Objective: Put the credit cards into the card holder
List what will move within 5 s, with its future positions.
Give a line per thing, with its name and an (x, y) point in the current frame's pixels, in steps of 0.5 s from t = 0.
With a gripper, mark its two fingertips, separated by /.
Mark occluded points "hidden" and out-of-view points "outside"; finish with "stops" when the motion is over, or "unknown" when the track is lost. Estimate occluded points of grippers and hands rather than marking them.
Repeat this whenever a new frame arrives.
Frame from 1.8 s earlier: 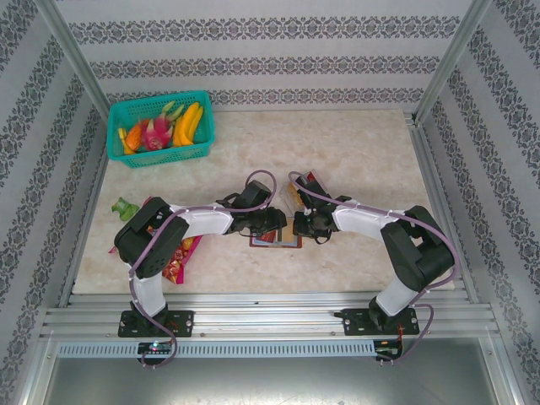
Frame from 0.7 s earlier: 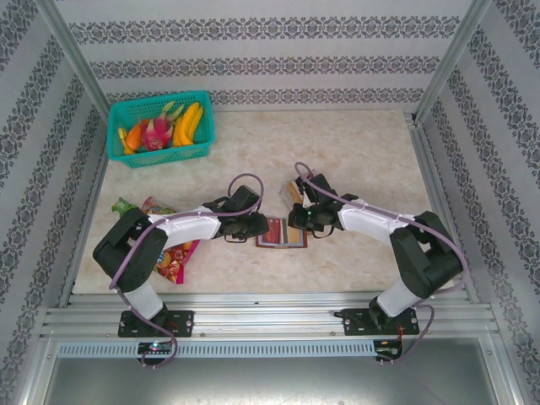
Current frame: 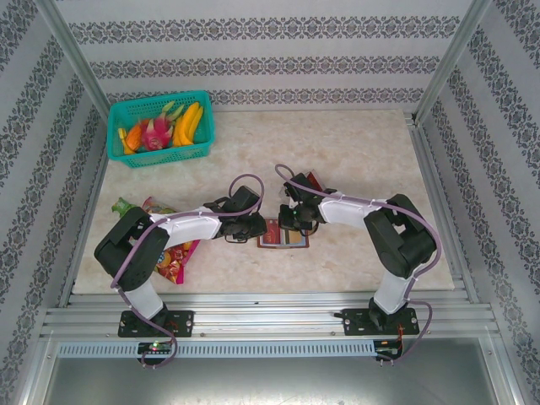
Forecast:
red credit card: (315, 185) (315, 185) (315, 185) (315, 185) (315, 185) (315, 185) (314, 184) (314, 183) (313, 184) (306, 206) (305, 221)
robot's left gripper: (258, 231)/(263, 230) (255, 232)/(263, 230) (270, 197)/(285, 192) (278, 196)/(292, 190) (279, 201)/(293, 194) (279, 202)/(293, 195) (279, 202)/(293, 195) (279, 202)/(293, 195) (279, 202)/(292, 195) (264, 194)/(280, 187) (248, 224)/(264, 219)
robot's right gripper: (282, 226)/(283, 226) (278, 223)/(281, 224) (319, 169)/(332, 170) (314, 179)/(329, 176) (315, 182)/(329, 177) (315, 181)/(327, 175) (319, 177)/(327, 173) (318, 175)/(320, 174) (313, 172)/(314, 172) (311, 198)/(311, 198) (306, 218)/(306, 218)

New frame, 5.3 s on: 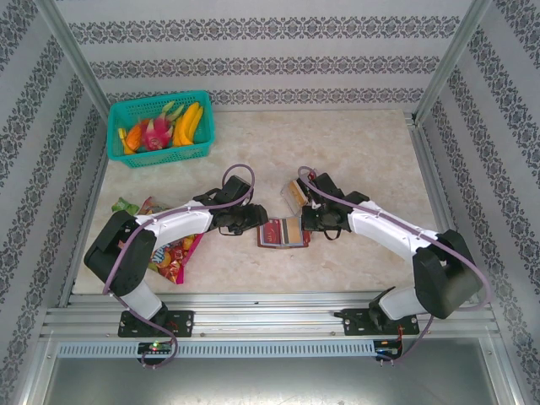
gold card with black stripe: (291, 231) (290, 230) (276, 228) (273, 229) (270, 231) (268, 232) (269, 232) hidden hidden hidden hidden
red credit card: (306, 229) (302, 229) (283, 227) (283, 228) (283, 229) (282, 230) (279, 230) (272, 230) stops
robot's left gripper: (251, 225)/(264, 221) (254, 229)/(262, 226) (251, 233)/(259, 231) (244, 230)/(258, 225) (253, 234)/(265, 230) (256, 234)/(262, 232) stops
robot's right gripper: (308, 223)/(308, 223) (303, 223)/(304, 223) (288, 219)/(289, 219) (287, 218)/(287, 218) (292, 221)/(293, 221) (288, 224)/(289, 224) (286, 225)/(287, 226) (276, 224)/(277, 224) (281, 228)/(286, 230) stops

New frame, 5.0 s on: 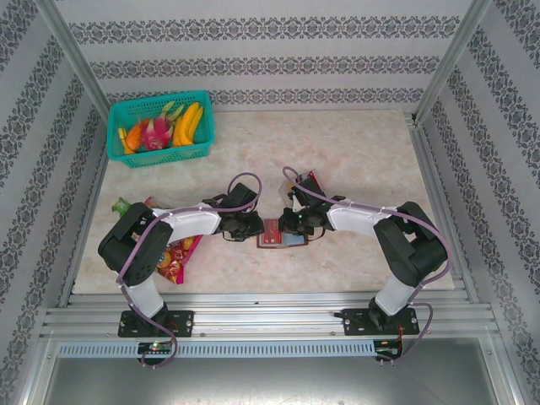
robot's left gripper: (257, 232)/(261, 231) (257, 232)/(262, 231) (257, 233)/(261, 232) (256, 233)/(261, 232) (263, 206)/(273, 202) (270, 199)/(282, 192) (279, 196)/(291, 188) stops
robot's right gripper: (280, 229)/(282, 229) (277, 230)/(279, 231) (287, 230)/(290, 231) (298, 227)/(303, 228) (308, 185)/(316, 184) (307, 184)/(315, 182) (304, 185)/(312, 182) (302, 186)/(310, 182) (304, 184)/(310, 181) (306, 183)/(309, 181) (307, 180)/(307, 180)

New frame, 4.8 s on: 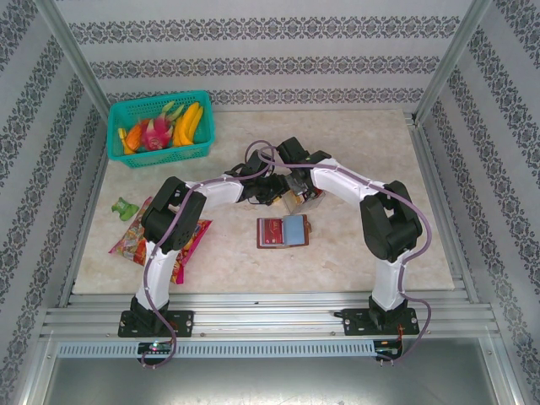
black credit card: (296, 183) (296, 181) (301, 186) (302, 173) (294, 172) (291, 172) (280, 196) (274, 220) (277, 226) stops
robot's left gripper: (280, 196)/(290, 189) (280, 196)/(290, 189) (277, 192)/(288, 185) (275, 181)/(284, 173) (284, 173)/(288, 168) (287, 172)/(288, 169) (275, 191)/(276, 190) (271, 219)/(271, 219) (275, 224)/(276, 224) (277, 227)/(278, 227) (280, 226)/(280, 226)
robot's right gripper: (306, 182)/(308, 181) (304, 179)/(305, 178) (306, 181)/(307, 181) (310, 169)/(310, 169) (301, 165)/(302, 165) (301, 169)/(301, 169) (303, 187)/(305, 189) (288, 226)/(290, 226) (301, 231)/(303, 232) stops

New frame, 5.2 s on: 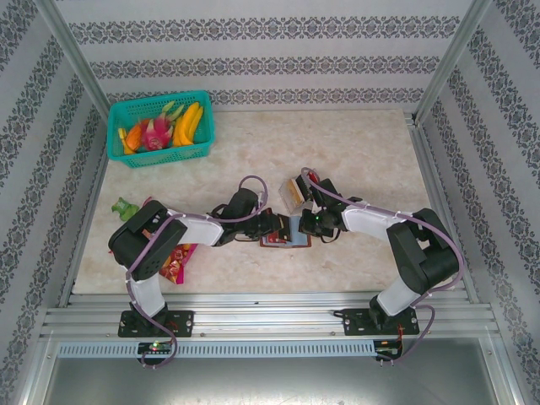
black credit card: (283, 227) (286, 229) (290, 230) (294, 230) (293, 230) (294, 228) (297, 228) (296, 228) (295, 230) (298, 230) (301, 230)
robot's left gripper: (282, 226)/(282, 226) (285, 229)/(286, 228) (289, 228)/(290, 227) (294, 230)/(298, 227) (289, 231)/(292, 229) (293, 228)/(294, 227) (294, 230)/(299, 227) (290, 226)/(293, 225) (290, 228)/(290, 228) (294, 228)/(294, 228) (295, 230)/(300, 228)
robot's right gripper: (302, 230)/(304, 230) (303, 228)/(306, 229) (312, 227)/(318, 229) stops

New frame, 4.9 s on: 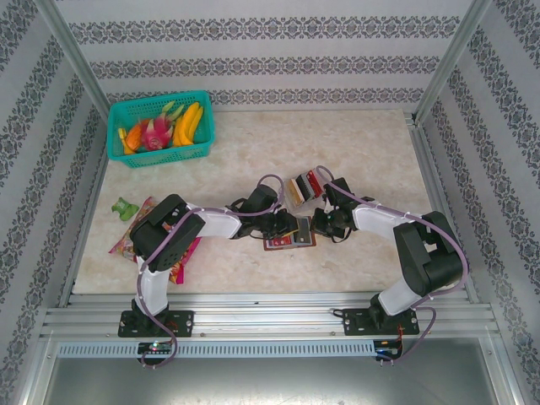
robot's left gripper: (295, 230)/(298, 229) (290, 230)/(297, 227) (294, 227)/(301, 224) (284, 224)/(294, 220) (266, 224)/(278, 221) (262, 231)/(274, 227) (262, 234)/(274, 231) stops
robot's right gripper: (313, 230)/(315, 231) (313, 230)/(315, 231) (313, 230)/(315, 231) (312, 226)/(317, 227) (303, 224)/(309, 226) (302, 229)/(309, 231) (303, 228)/(311, 230) (306, 220)/(314, 223) (305, 230)/(313, 232) (303, 224)/(309, 226) (305, 230)/(313, 233)

